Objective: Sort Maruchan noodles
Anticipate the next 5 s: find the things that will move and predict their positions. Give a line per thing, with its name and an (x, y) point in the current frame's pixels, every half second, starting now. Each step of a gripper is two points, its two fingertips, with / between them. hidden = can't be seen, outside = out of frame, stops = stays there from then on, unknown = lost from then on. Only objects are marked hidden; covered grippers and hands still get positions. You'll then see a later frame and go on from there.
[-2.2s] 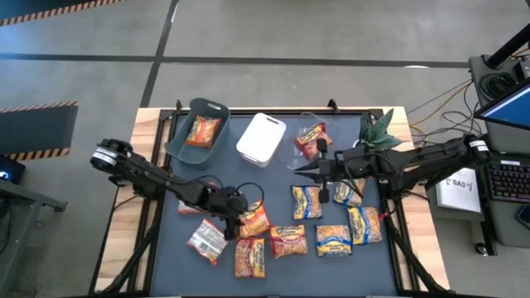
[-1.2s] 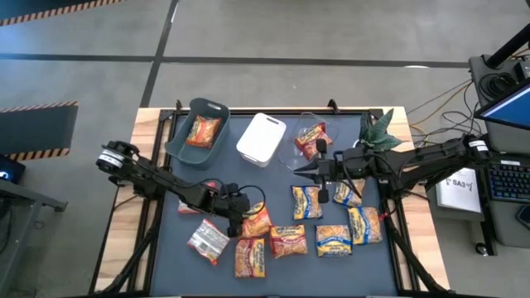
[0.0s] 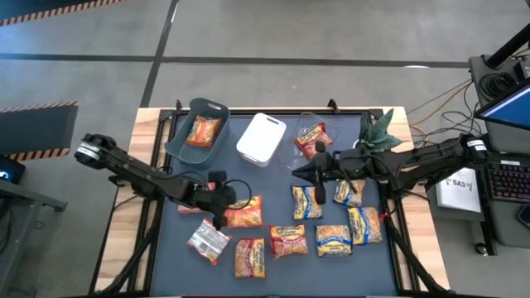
robot's left gripper: (236, 199)/(236, 199) (231, 195)/(231, 195) (221, 173)/(221, 173) (226, 189)/(226, 189) (231, 209)/(231, 209) (232, 221)/(232, 221) (229, 220)/(229, 220) (230, 219)/(230, 219) (230, 219)/(230, 219) (230, 219)/(230, 219) (226, 216)/(226, 216)
robot's right gripper: (292, 174)/(292, 173) (286, 178)/(286, 178) (295, 185)/(295, 184) (291, 191)/(292, 190) (275, 204)/(280, 198) (263, 211)/(272, 203) (256, 212)/(265, 203) (250, 213)/(258, 205) (241, 216)/(246, 208) (242, 214)/(246, 209) (244, 209)/(246, 205)

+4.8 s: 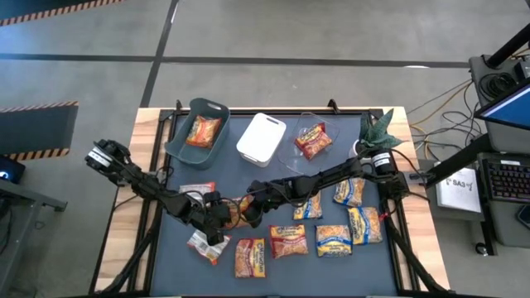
orange Maruchan noodle packet: (237, 212) (240, 204) (243, 198) (243, 198) (244, 199) (244, 183) (208, 125) stops
robot's left gripper: (230, 219)/(230, 219) (231, 211)/(231, 211) (232, 188)/(233, 199) (244, 191)/(245, 205) (246, 196)/(246, 202) (237, 178)/(238, 182) (197, 123)/(200, 125) (194, 126)/(197, 127) (198, 130)/(201, 131) (201, 120)/(205, 122) (194, 113)/(201, 117)
robot's right gripper: (243, 213)/(245, 209) (249, 202)/(250, 197) (253, 201)/(254, 196) (253, 202)/(254, 196) (253, 204)/(254, 195) (261, 192)/(264, 177) (269, 177)/(273, 161) (279, 163)/(282, 149) (282, 152)/(283, 138) (281, 150)/(283, 137) (282, 167)/(283, 154)

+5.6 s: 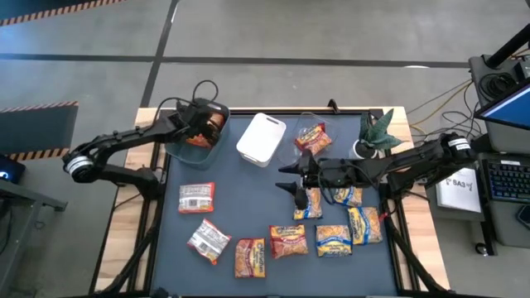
blue Maruchan noodle packet: (306, 202) (306, 202) (306, 202) (306, 202) (306, 202) (306, 202) (306, 202) (306, 202) (297, 203) (261, 207) (262, 207)
robot's left gripper: (206, 120)/(212, 125) (206, 124)/(212, 129) (204, 127)/(210, 131) (203, 125)/(210, 129) (216, 132)/(221, 139) (231, 149)/(234, 157) (236, 152)/(239, 160) (238, 152)/(241, 160) (239, 150)/(242, 158) (240, 157)/(242, 165) (244, 181)/(245, 189)
robot's right gripper: (276, 183)/(278, 171) (272, 183)/(275, 171) (273, 186)/(275, 174) (274, 189)/(276, 176) (273, 189)/(275, 176) (277, 198)/(278, 186) (292, 203)/(298, 195) (311, 214)/(320, 209) (303, 207)/(306, 205) (278, 199)/(279, 198) (287, 201)/(288, 199)

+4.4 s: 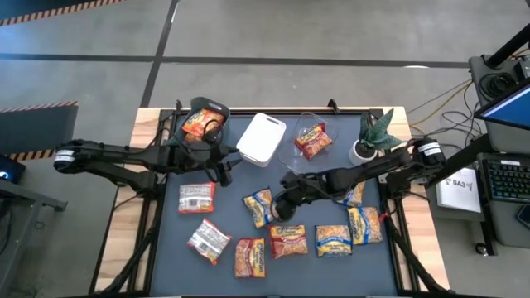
robot's left gripper: (239, 151)/(242, 159) (243, 177)/(244, 185) (247, 187)/(248, 195) (246, 185)/(247, 194) (250, 194)/(250, 203) (253, 207)/(253, 215) (252, 211)/(252, 211) (251, 212)/(251, 212) (250, 212)/(250, 212) (248, 208)/(248, 209) (243, 195)/(244, 206)
robot's right gripper: (275, 200)/(276, 199) (286, 200)/(287, 198) (287, 205)/(289, 204) (288, 204)/(291, 198) (281, 204)/(288, 197) (275, 209)/(281, 203) (269, 211)/(276, 203) (268, 207)/(275, 199) (268, 207)/(275, 200) (271, 215)/(277, 205) (273, 217)/(277, 207)

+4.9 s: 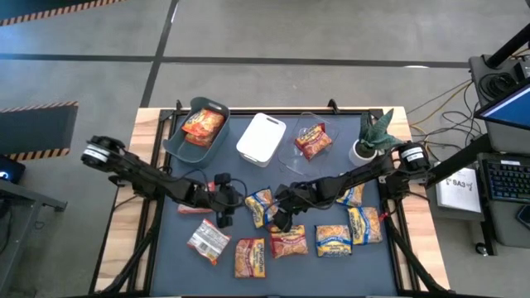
blue Maruchan noodle packet: (263, 207) (263, 207) (263, 207) (264, 206) (263, 204) (261, 201) (259, 197) (256, 181) (253, 156) (254, 142) (258, 134)
robot's left gripper: (243, 196)/(243, 205) (245, 194)/(245, 206) (247, 196)/(247, 207) (248, 200)/(248, 206) (249, 202)/(249, 202) (246, 195)/(246, 195) (245, 188)/(245, 188) (245, 184)/(245, 184) (244, 153)/(244, 153) (252, 120)/(252, 120) (261, 119)/(261, 119)
robot's right gripper: (273, 217)/(277, 207) (273, 217)/(278, 208) (274, 217)/(278, 208) (274, 217)/(278, 208) (274, 216)/(278, 206) (275, 202)/(278, 190) (280, 192)/(283, 179) stops

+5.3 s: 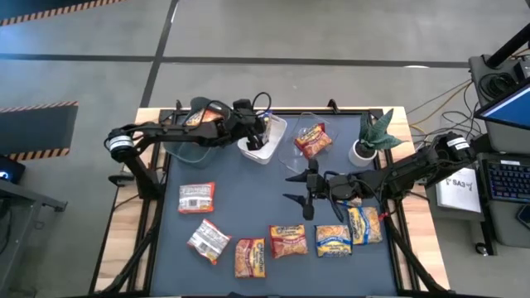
robot's left gripper: (261, 120)/(261, 120) (256, 124)/(256, 124) (250, 126)/(250, 126) (246, 127)/(246, 127) (241, 120)/(242, 123) (243, 130)/(244, 135) (247, 126)/(247, 126) (245, 119)/(245, 119) (249, 123)/(249, 123) (250, 115)/(250, 115) (245, 113)/(249, 117)

